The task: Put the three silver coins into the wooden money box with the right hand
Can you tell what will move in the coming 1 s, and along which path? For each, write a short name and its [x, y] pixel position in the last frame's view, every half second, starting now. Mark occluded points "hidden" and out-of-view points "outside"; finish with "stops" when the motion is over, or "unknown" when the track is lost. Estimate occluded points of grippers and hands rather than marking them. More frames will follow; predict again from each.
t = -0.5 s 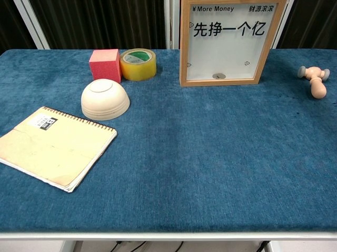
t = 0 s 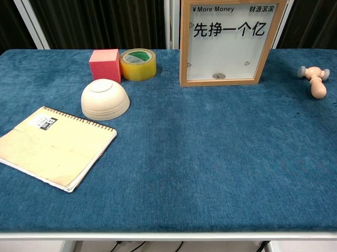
silver coin: hidden [230, 19] [231, 75]

